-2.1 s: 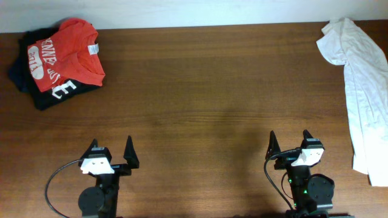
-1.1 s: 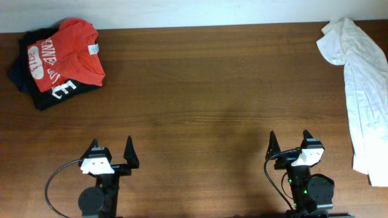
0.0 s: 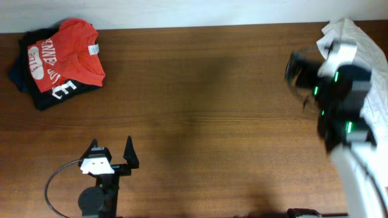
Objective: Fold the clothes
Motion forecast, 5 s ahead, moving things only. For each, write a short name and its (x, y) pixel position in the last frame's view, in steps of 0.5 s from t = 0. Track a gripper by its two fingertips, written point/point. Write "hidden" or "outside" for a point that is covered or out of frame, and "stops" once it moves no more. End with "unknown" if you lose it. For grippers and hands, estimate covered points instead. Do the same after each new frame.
white t-shirt: (366, 97) (366, 97) (366, 97) (366, 97) (338, 97) (275, 102) (202, 110) (192, 111) stops
robot's left gripper: (97, 140)/(128, 137) (97, 140)/(128, 137) (97, 140)/(128, 137) (97, 140)/(128, 137) (97, 140)/(128, 137) (97, 140)/(128, 137) (96, 140)/(128, 137) (96, 140)/(128, 137) (120, 130)/(150, 140) (98, 137)/(127, 130) (97, 139)/(116, 132)
robot's right gripper: (296, 51)/(329, 58) (322, 58)/(351, 61) (323, 55)/(344, 61) (324, 57)/(337, 62) (297, 57)/(297, 57) (151, 124)/(151, 124) (148, 111)/(173, 104) (268, 86)/(294, 97) (274, 94)/(308, 106) (273, 125)/(306, 137) (272, 127)/(305, 139)

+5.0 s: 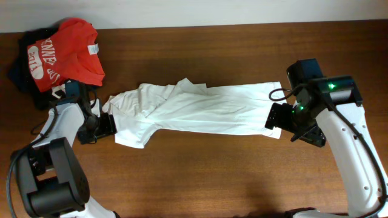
white t-shirt: (192, 111) (192, 111) (192, 111) (193, 112) (202, 122) (204, 131) (195, 108) (207, 80) (213, 91) (203, 87) (191, 83)
robot's left gripper: (96, 139)/(115, 132) (114, 137)/(119, 136) (117, 137)/(117, 137) (118, 137)/(118, 137) (113, 129)/(113, 129) (53, 108)/(53, 108) (46, 79)/(46, 79) outside (93, 67)/(93, 67) outside (98, 54)/(98, 54)
robot's right gripper: (272, 127)/(305, 139) (272, 126)/(305, 138) (281, 126)/(295, 133) (268, 131)/(277, 135) (298, 123)/(298, 124) (332, 92)/(332, 92) (339, 64)/(339, 65) outside (320, 54)/(320, 54) outside (331, 79)/(331, 79)

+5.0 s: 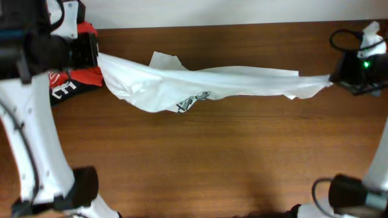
white t-shirt: (191, 83) (201, 102) (211, 120) (202, 123) (186, 122) (179, 122) (179, 122) (179, 122) (179, 122) (181, 121) (188, 119)
robot's left gripper: (98, 54)/(98, 54) (110, 136)/(135, 137) (144, 103)/(154, 105) (153, 106)/(153, 106) (96, 100)/(101, 100) (69, 103)/(107, 93) (113, 184)/(139, 170) (116, 188)/(137, 173) (128, 173)/(128, 173) (128, 173)/(128, 173) (121, 168)/(121, 168)
robot's right gripper: (331, 79)/(331, 79) (311, 118)/(344, 133) (307, 109)/(339, 124) (307, 108)/(338, 123) (305, 104)/(336, 118) (295, 116)/(328, 130) (262, 139)/(292, 147) (261, 129)/(291, 137) (270, 136)/(297, 149) (265, 159)/(278, 167) (292, 159)/(292, 159)

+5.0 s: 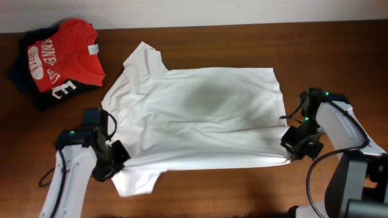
white t-shirt: (189, 120) (188, 107) (187, 104) stops
robot's left gripper: (122, 170)/(122, 170) (113, 135)/(113, 135) (96, 123)/(120, 110) (107, 156)/(130, 146) (122, 128)/(122, 128) (108, 99)/(132, 86) (136, 119)/(156, 110) (141, 102)/(155, 96) (148, 89)/(164, 81) (149, 95)/(157, 91) (162, 84)/(172, 80)
robot's right gripper: (290, 160)/(290, 160) (285, 117)/(285, 118) (274, 100)/(300, 112) (268, 112)/(297, 121) (268, 111)/(297, 120) (268, 114)/(296, 124) (267, 118)/(295, 128) (267, 117)/(294, 126) (267, 120)/(295, 130) (265, 128)/(292, 137) (265, 127)/(292, 137)

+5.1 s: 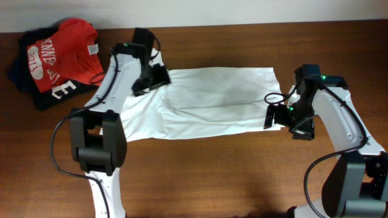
white t-shirt: (187, 102) (175, 109) (166, 114) (165, 114) (164, 114) (165, 116) (167, 118) (167, 119) (170, 124) (172, 129) (173, 131)
robot's left gripper: (146, 93)/(167, 84) (119, 128)/(125, 125) (83, 144)/(105, 130) (84, 144)/(106, 130) (84, 139)/(106, 125) (127, 135)/(127, 135) (121, 167)/(121, 167) (112, 145)/(112, 145) (118, 169)/(118, 169) (93, 87)/(124, 77) (135, 69)/(155, 71)
robot's right gripper: (265, 128)/(292, 137) (268, 125)/(284, 130) (248, 118)/(261, 121) (248, 124)/(253, 126) (246, 90)/(249, 91) (240, 124)/(242, 124) (269, 154)/(269, 154) (247, 131)/(247, 131) (268, 153)/(268, 153) (282, 114)/(308, 124) (280, 115)/(306, 124)

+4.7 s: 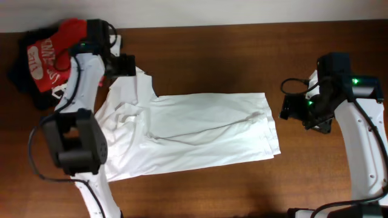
white t-shirt: (173, 131) (173, 131) (173, 131) (174, 133) (180, 140) (186, 148) (182, 152) (172, 153) (166, 154) (178, 152) (189, 149)
robot's left gripper: (108, 69)/(133, 67) (133, 73)/(148, 73) (140, 75)/(140, 75) (140, 75)/(140, 75) (118, 101)/(118, 101) (113, 151)/(113, 151) (110, 151)/(122, 150) (130, 152)/(131, 152) (85, 143)/(114, 130) (85, 143)/(114, 130) (111, 138)/(138, 127)
robot's right gripper: (280, 115)/(306, 124) (280, 115)/(306, 124) (254, 84)/(271, 86) (259, 93)/(260, 93) (279, 108)/(279, 108) (280, 132)/(280, 132) (273, 127)/(278, 128) (262, 143)/(263, 143) (261, 133)/(287, 139) (246, 151)/(252, 155) (302, 135)/(302, 135)

